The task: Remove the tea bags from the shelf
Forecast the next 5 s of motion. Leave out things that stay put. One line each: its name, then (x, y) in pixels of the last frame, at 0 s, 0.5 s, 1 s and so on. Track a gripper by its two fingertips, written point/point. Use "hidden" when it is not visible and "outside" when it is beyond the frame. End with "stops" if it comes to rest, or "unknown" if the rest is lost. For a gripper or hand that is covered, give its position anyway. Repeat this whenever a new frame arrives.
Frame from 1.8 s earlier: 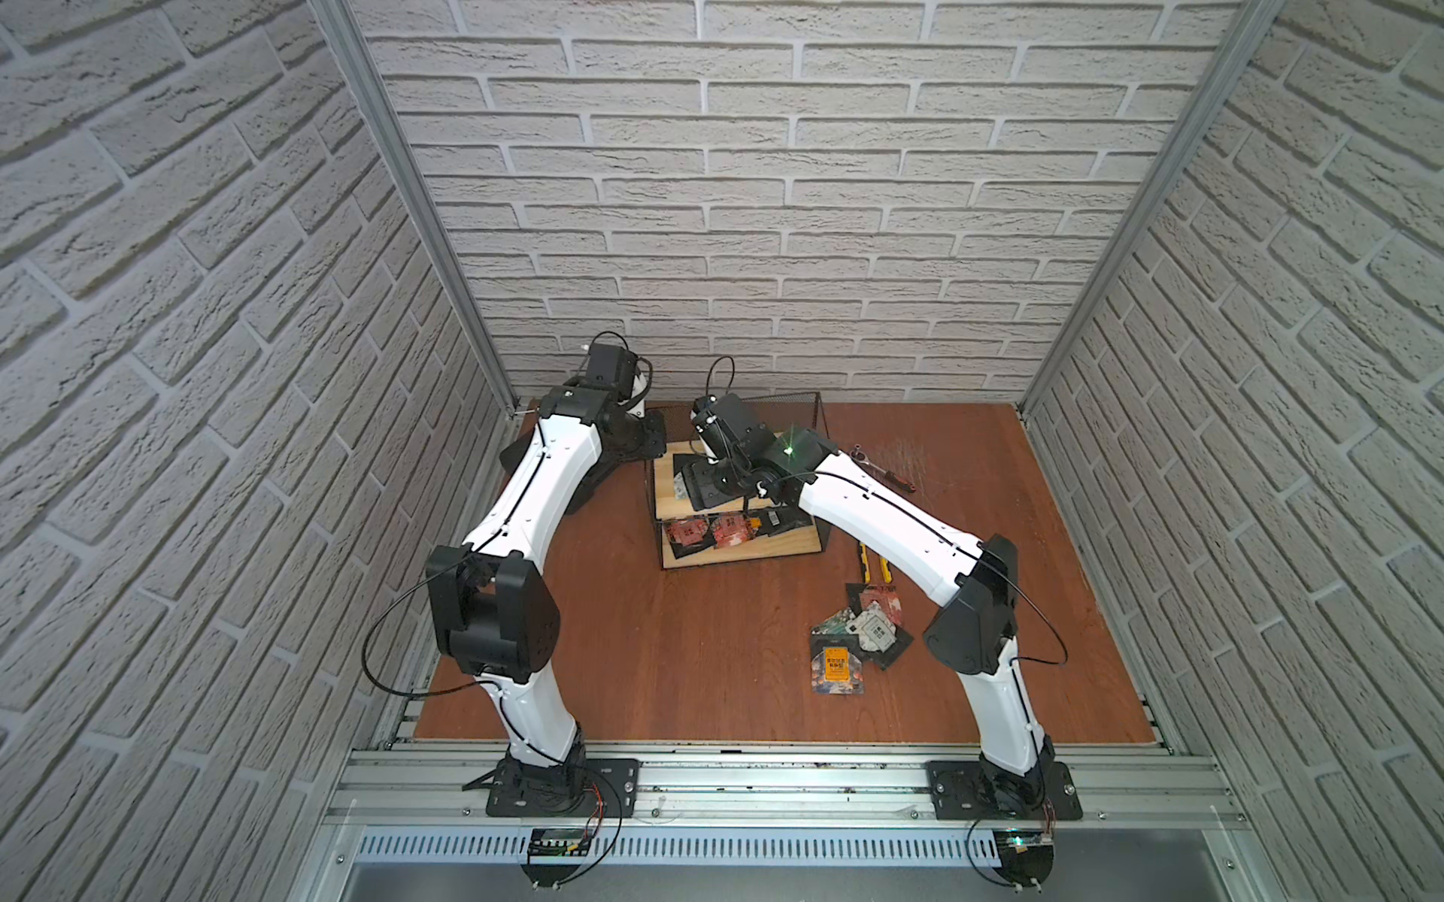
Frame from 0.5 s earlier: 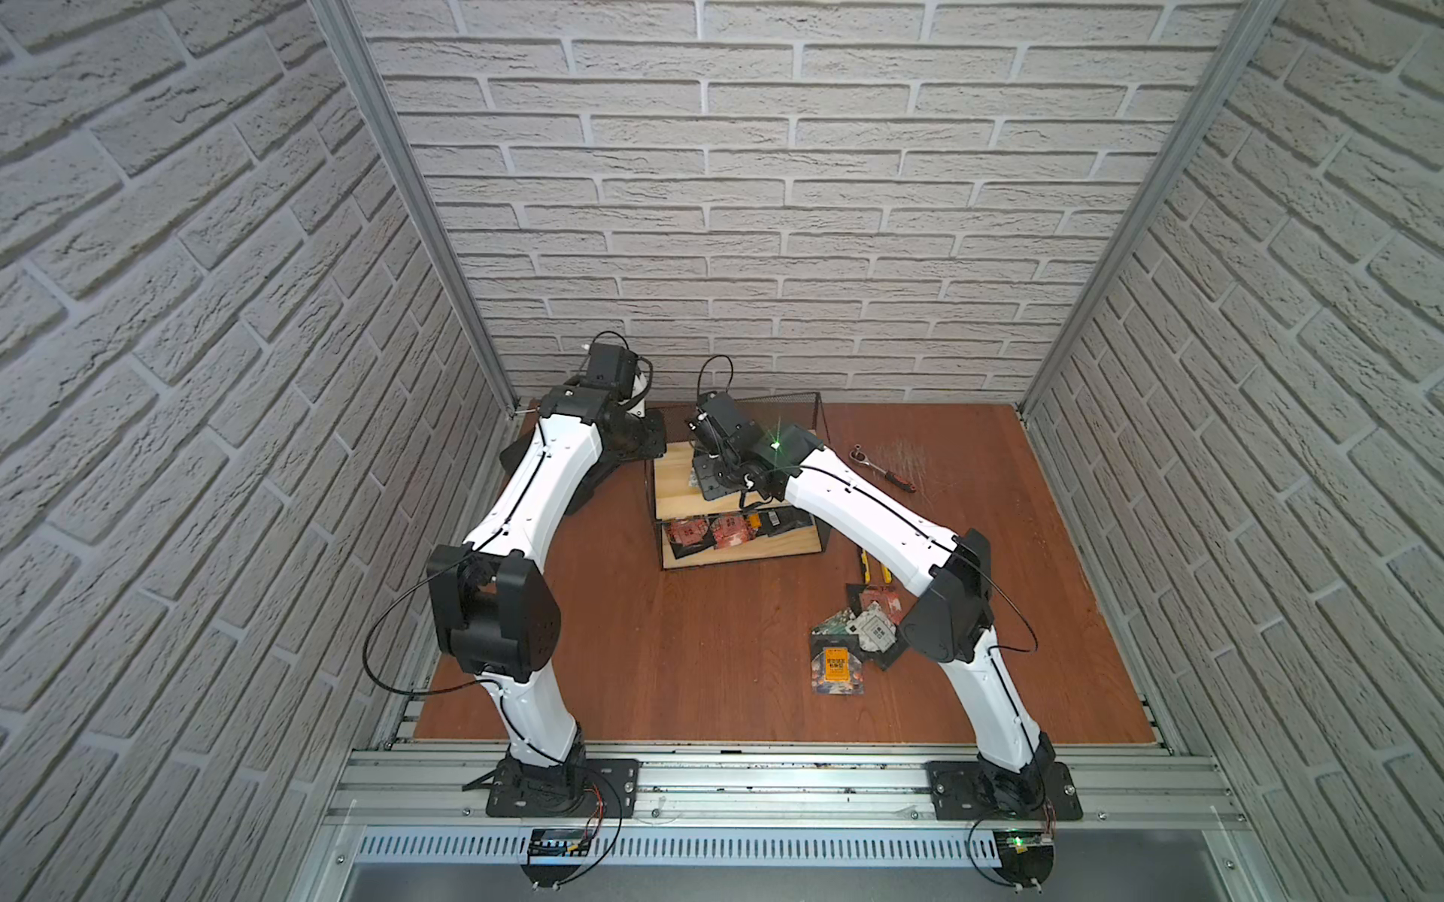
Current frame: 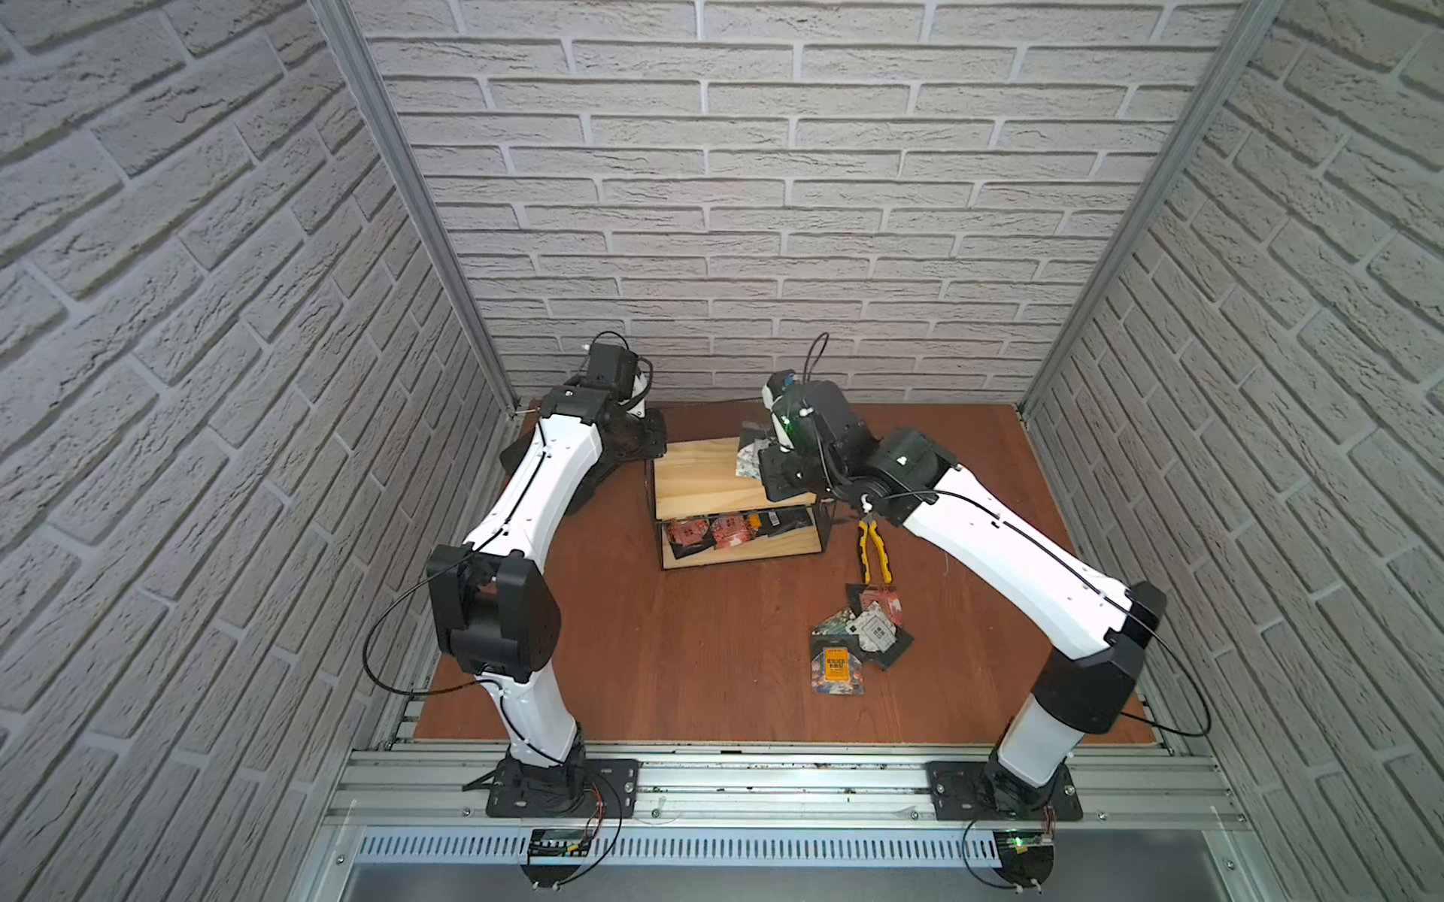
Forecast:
grey patterned tea bag: (749, 456) (833, 543) (854, 591) (865, 619) (864, 618) hidden hidden hidden (864, 618) stops
right gripper: (760, 460)/(763, 469) (842, 546)/(844, 555) (861, 585)/(865, 594) (869, 604)/(876, 618) (854, 589)/(861, 603) (780, 572)/(787, 585) (748, 559)/(755, 572) (730, 547)/(737, 559) (712, 535)/(719, 546) (699, 533)/(705, 543) (691, 535)/(696, 544)

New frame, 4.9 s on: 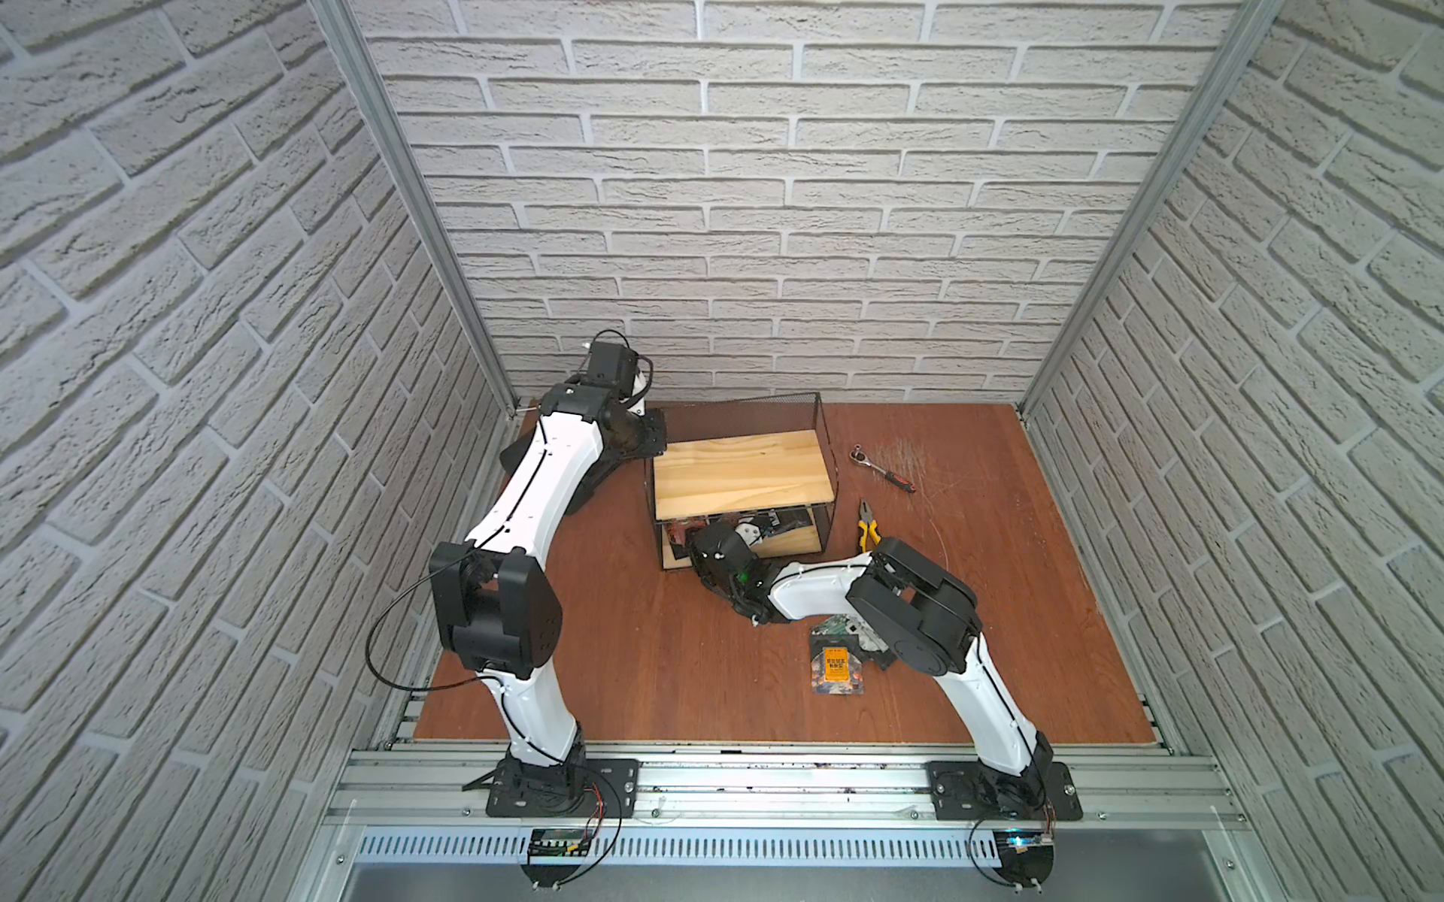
red tea bag: (688, 534) (688, 537) (688, 539) (693, 539) (693, 539) (693, 539) (699, 539) (699, 580) (670, 622) (677, 654) (679, 667)
right gripper: (690, 534)/(695, 543) (694, 539)/(698, 547) (697, 543)/(702, 550) (694, 557)/(702, 561) (686, 561)/(697, 564) (688, 555)/(697, 557) (701, 551)/(708, 553) (711, 591)/(715, 598) (684, 627)/(688, 636) (700, 640)/(707, 657) (719, 607)/(729, 623)

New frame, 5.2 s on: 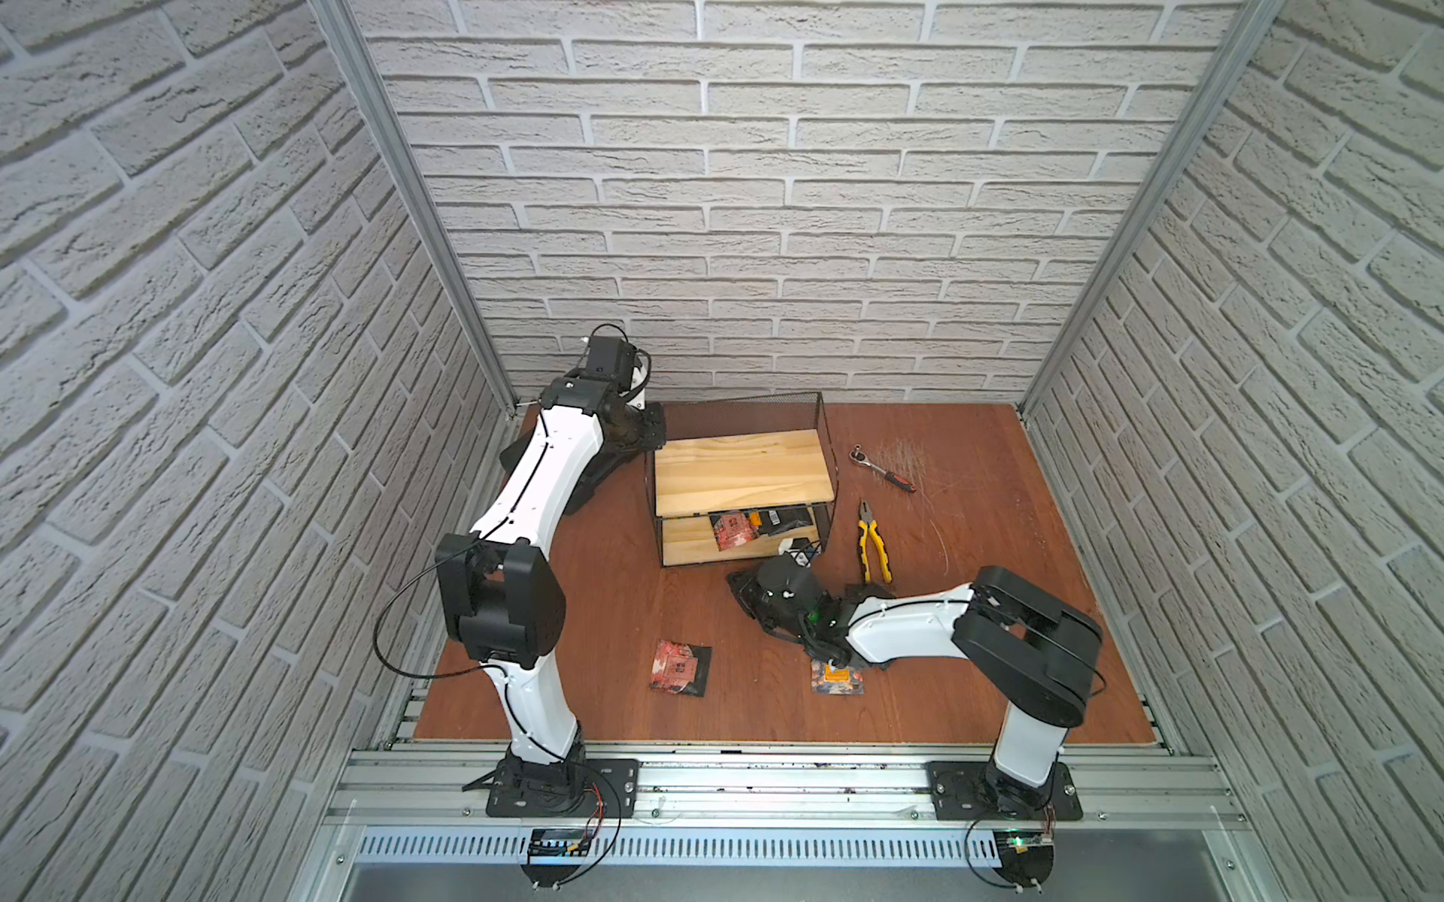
red tea bag: (731, 530) (731, 528) (731, 526) (726, 528) (725, 532) (724, 534) (724, 534) (724, 534) (728, 534) (721, 573) (702, 624)
right gripper: (729, 577)/(740, 591) (722, 537)/(733, 543) (724, 537)/(733, 540) (724, 539)/(733, 541) (727, 543)/(736, 545) (727, 547)/(736, 549) (721, 552)/(732, 552) (720, 552)/(729, 552) (726, 551)/(734, 551) (729, 583)/(734, 588) (714, 632)/(718, 639)

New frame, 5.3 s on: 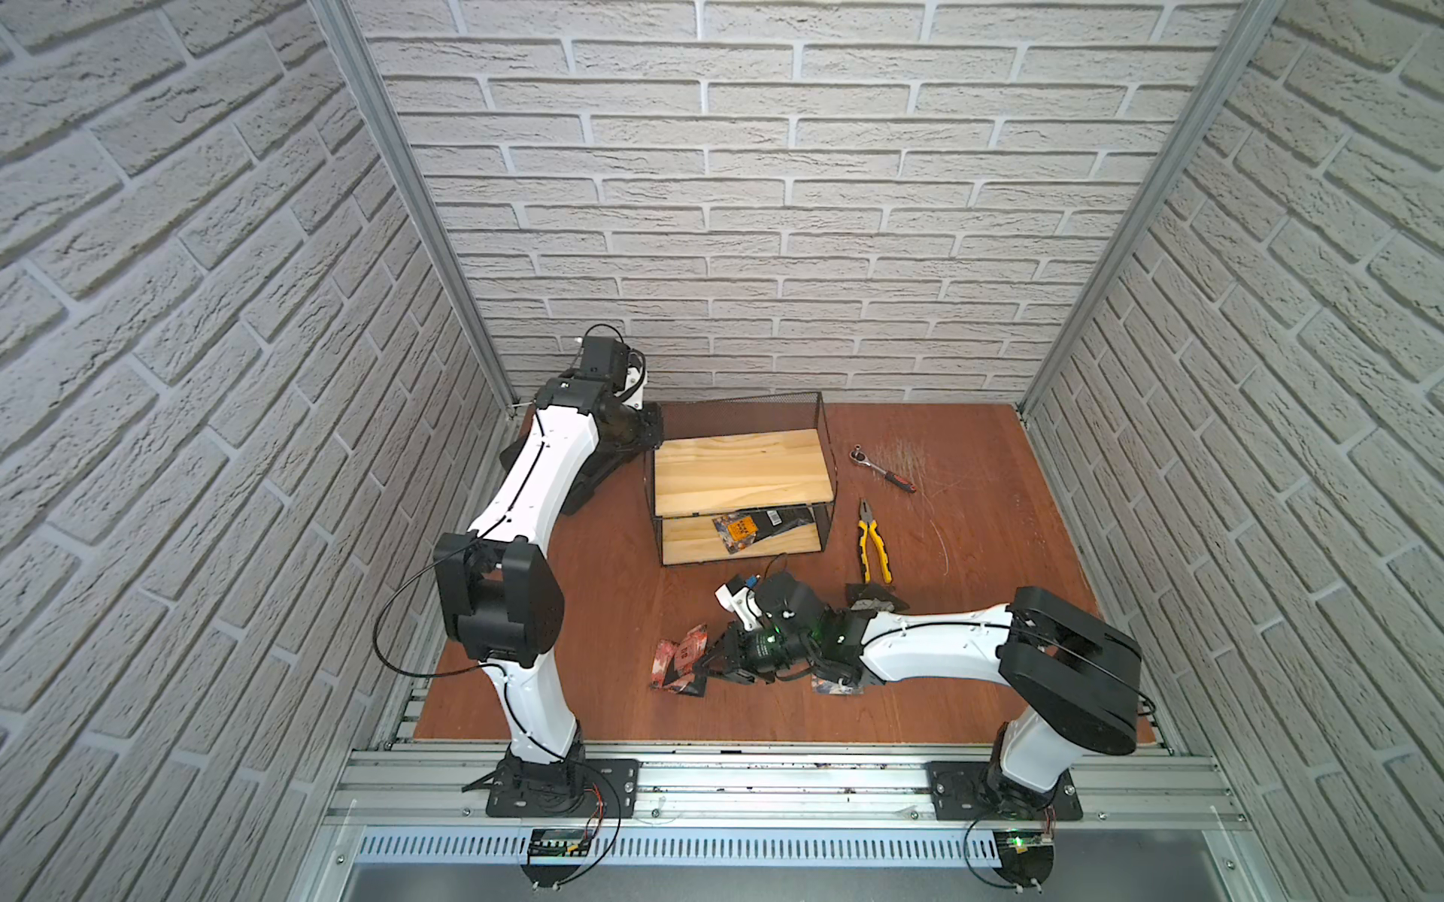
right gripper: (704, 658)/(706, 665) (730, 655)/(736, 667) (756, 627)/(766, 639) (739, 569)/(750, 577) (724, 542)/(734, 545) (726, 545)/(736, 545) (729, 549)/(738, 549) (734, 556)/(743, 556) (730, 558)/(740, 558) (728, 555)/(738, 555) (734, 547)/(742, 548)

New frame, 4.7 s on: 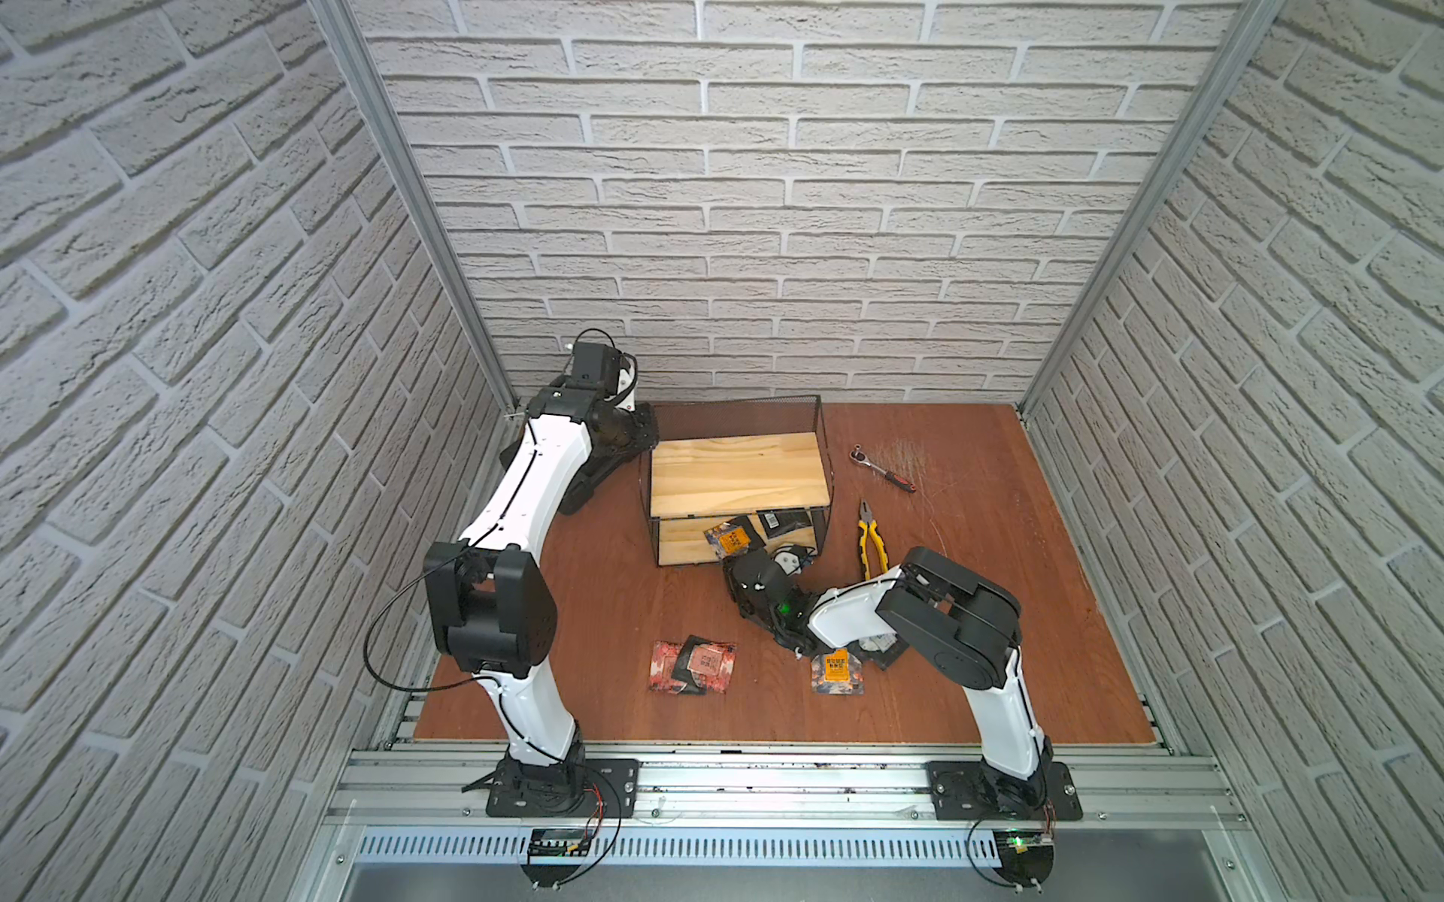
tea bag with orange label: (731, 539) (733, 533) (731, 550) (707, 602) (693, 635) stops
right gripper: (731, 552)/(740, 552) (736, 543)/(743, 544) (738, 561)/(743, 564) (717, 613)/(721, 619) (702, 642)/(706, 652) (717, 630)/(725, 644) (750, 592)/(760, 602) (758, 555)/(769, 558) (759, 536)/(770, 536) stops

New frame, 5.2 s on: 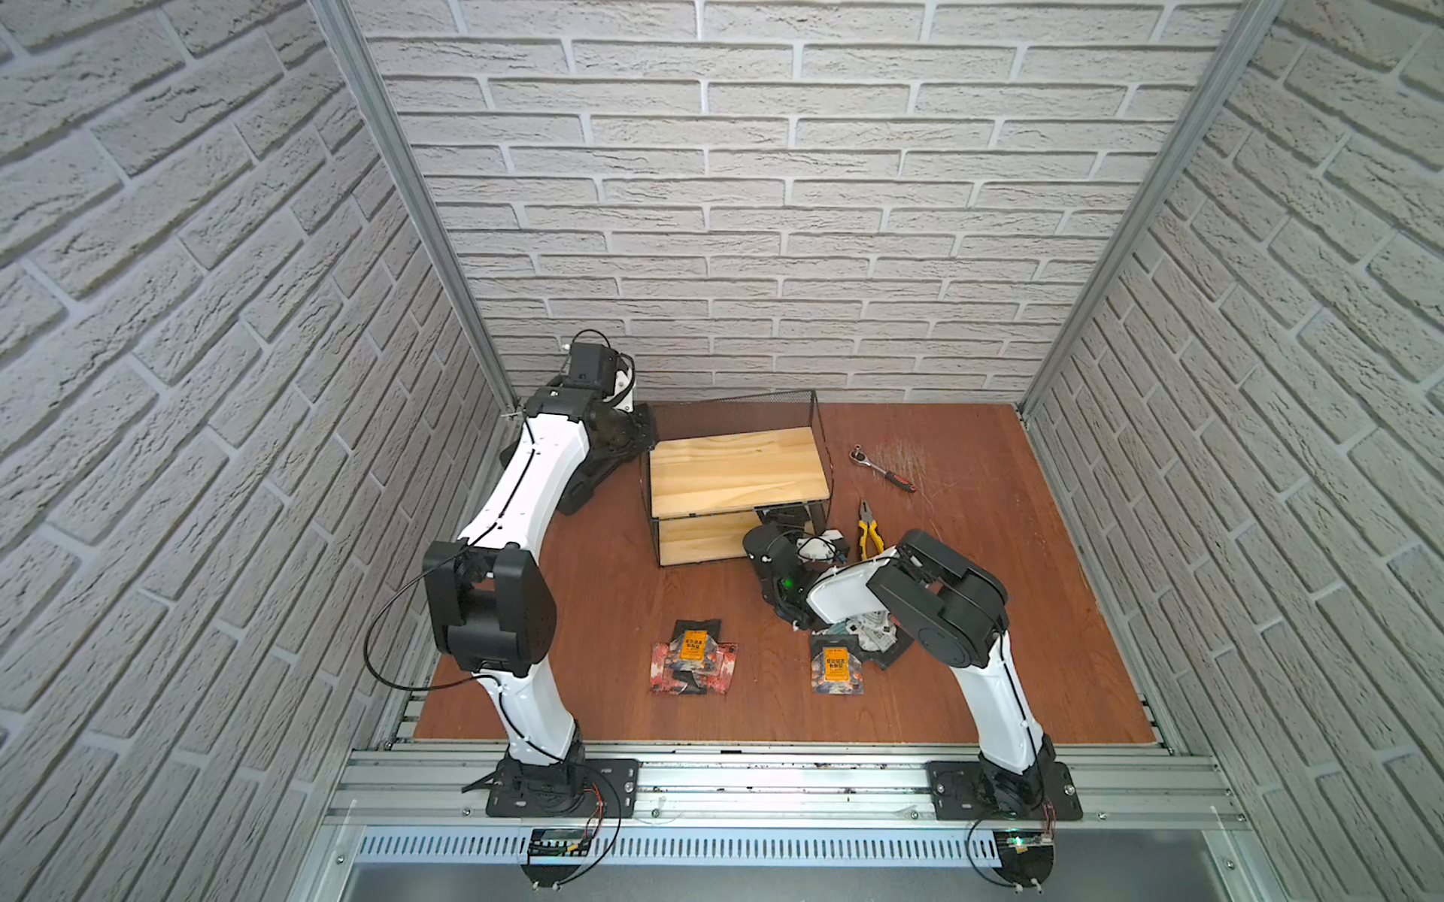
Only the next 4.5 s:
black tea bag: (783, 516) (776, 521) (765, 528) (763, 530) (763, 530) (765, 530) (765, 530) (768, 528) (760, 532) (740, 571)
right gripper: (760, 528)/(769, 528) (760, 528)/(769, 528) (758, 537)/(767, 537) (763, 540)/(772, 540) (769, 546)/(781, 544) (761, 547)/(772, 545) (762, 544)/(772, 544) (766, 536)/(775, 536) (764, 539)/(772, 540) (749, 576)/(754, 581)

